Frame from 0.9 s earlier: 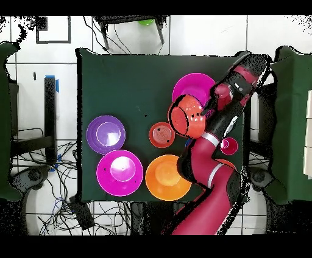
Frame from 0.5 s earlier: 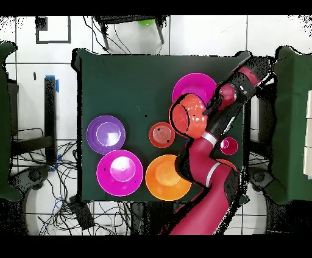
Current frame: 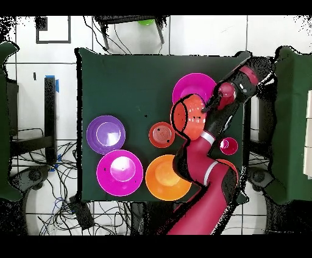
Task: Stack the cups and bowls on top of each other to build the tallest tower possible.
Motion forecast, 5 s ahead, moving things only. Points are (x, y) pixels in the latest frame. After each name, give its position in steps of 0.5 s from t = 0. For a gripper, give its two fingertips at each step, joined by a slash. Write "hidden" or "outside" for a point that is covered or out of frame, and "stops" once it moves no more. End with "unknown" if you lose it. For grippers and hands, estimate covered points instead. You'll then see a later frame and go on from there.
red-orange bowl: (189, 117) (189, 119) (189, 121) (189, 122) (188, 119) (188, 115) (186, 112) (184, 100) (182, 94) stops
gripper: (203, 112)/(203, 112) (201, 111)/(201, 111) (199, 111)/(199, 111) (198, 112)/(198, 112) (198, 107)/(198, 107) (200, 103)/(200, 103) (198, 101)/(198, 101) (193, 93)/(193, 93) (192, 85)/(192, 85) stops

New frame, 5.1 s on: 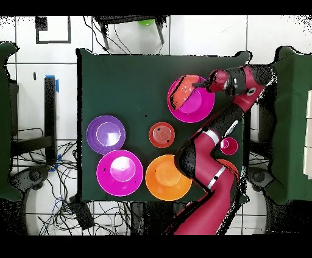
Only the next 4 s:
red-orange bowl: (184, 92) (185, 93) (189, 96) (191, 98) (193, 98) stops
gripper: (194, 85)/(194, 85) (196, 87)/(196, 87) (201, 92)/(201, 92) (203, 95)/(203, 95) (207, 96)/(207, 96) (209, 95)/(209, 95) (210, 95)/(210, 95) (211, 96)/(210, 96) (216, 97)/(209, 98)

